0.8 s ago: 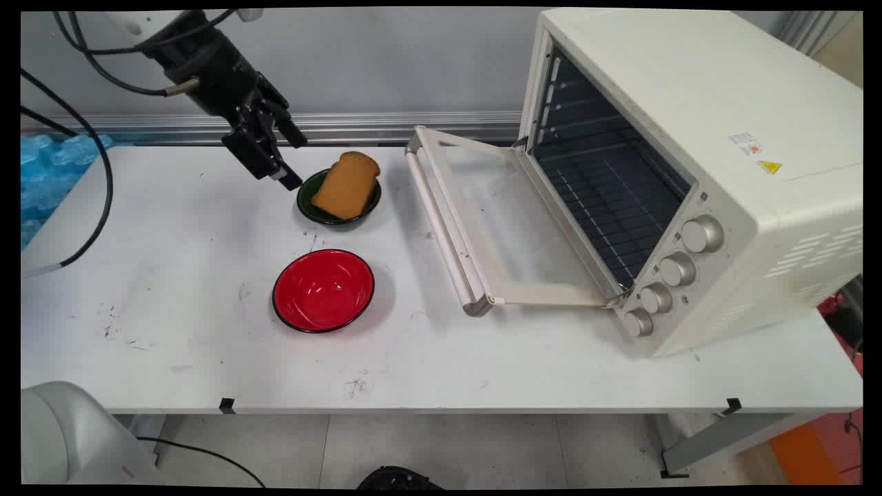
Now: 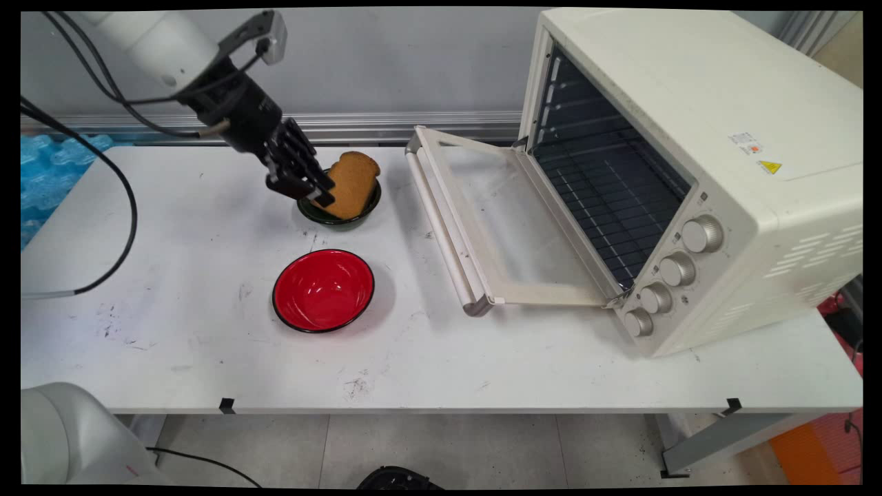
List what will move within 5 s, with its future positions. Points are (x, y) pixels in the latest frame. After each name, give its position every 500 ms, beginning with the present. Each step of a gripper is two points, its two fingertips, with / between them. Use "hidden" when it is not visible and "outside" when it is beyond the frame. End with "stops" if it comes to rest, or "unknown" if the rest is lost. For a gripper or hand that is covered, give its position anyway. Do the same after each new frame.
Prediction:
oven door with glass window: (503, 222) (503, 222) (503, 222) (503, 222) (503, 222) (504, 221) (509, 213) (519, 201) (531, 190) (565, 181) (591, 174)
black robot gripper: (325, 203)/(331, 185) (334, 216)/(350, 203) (342, 229)/(369, 221) (352, 241)/(389, 236) (370, 242)/(408, 234) (386, 238)/(425, 228) (397, 224)/(435, 216) (414, 202)/(451, 192) (430, 182)/(469, 173) (446, 171)/(486, 161) (458, 163)/(498, 153)

